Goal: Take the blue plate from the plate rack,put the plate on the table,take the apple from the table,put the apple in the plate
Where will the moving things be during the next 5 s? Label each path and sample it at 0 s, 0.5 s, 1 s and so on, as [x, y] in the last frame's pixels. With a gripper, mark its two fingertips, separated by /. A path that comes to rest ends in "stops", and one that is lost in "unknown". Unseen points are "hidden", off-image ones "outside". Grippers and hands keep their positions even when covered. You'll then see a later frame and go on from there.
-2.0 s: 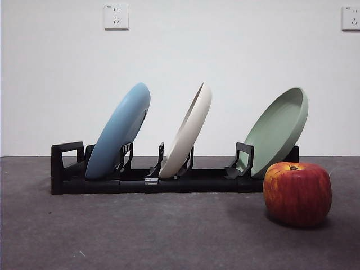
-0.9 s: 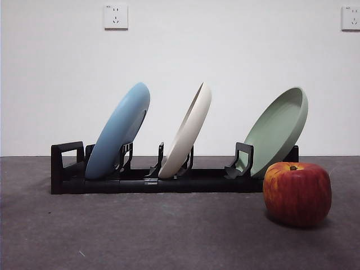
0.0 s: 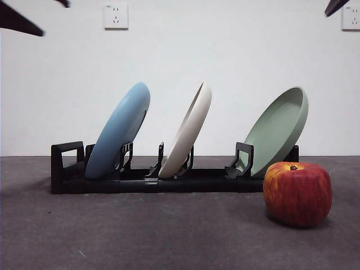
blue plate: [118, 131] [118, 131] [118, 130] [109, 79] [75, 29] [90, 115] [132, 197] [139, 216] stops
red apple: [298, 194] [298, 194] [298, 194] [298, 194] [298, 194] [298, 194] [298, 194] [298, 194] [298, 194] [283, 181] [227, 132]
left gripper: [44, 34]/[69, 7] [118, 75]/[145, 59] [129, 94]/[146, 91] [134, 61]/[141, 64] outside [135, 100]/[127, 107] [195, 199]/[186, 210] [238, 117]/[193, 107] outside outside outside
right gripper: [326, 15]/[359, 25] [325, 15]/[359, 25] [327, 18]/[359, 28] [330, 30]/[359, 41] [330, 32]/[359, 42] [330, 32]/[359, 43] [331, 33]/[359, 44] [322, 34]/[359, 45] [274, 111]/[327, 121] [248, 180]/[312, 174] [191, 137]/[252, 145]

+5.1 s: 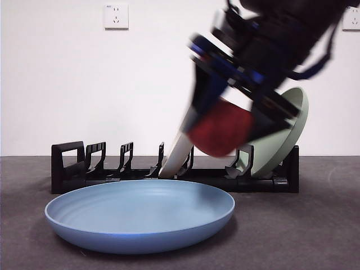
red apple: [220, 126] [152, 156] [158, 188] [155, 189] stops
left gripper: outside outside outside outside outside outside [76, 39]/[73, 46] [61, 33]/[57, 40] outside outside outside
right gripper: [184, 132]/[245, 141] [114, 167]/[177, 174] [123, 204]/[184, 199] [141, 130]/[202, 143] [192, 25]/[236, 44] [243, 14]/[270, 20] [274, 77]/[276, 83] [273, 81]/[276, 87] [273, 81]/[276, 87] [273, 81]/[276, 87] [276, 76]/[279, 83]

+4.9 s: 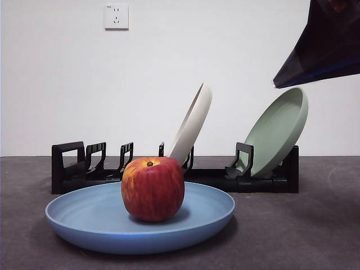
right gripper: [273, 81]/[276, 87] [288, 59]/[290, 65] outside outside outside outside outside outside outside outside outside

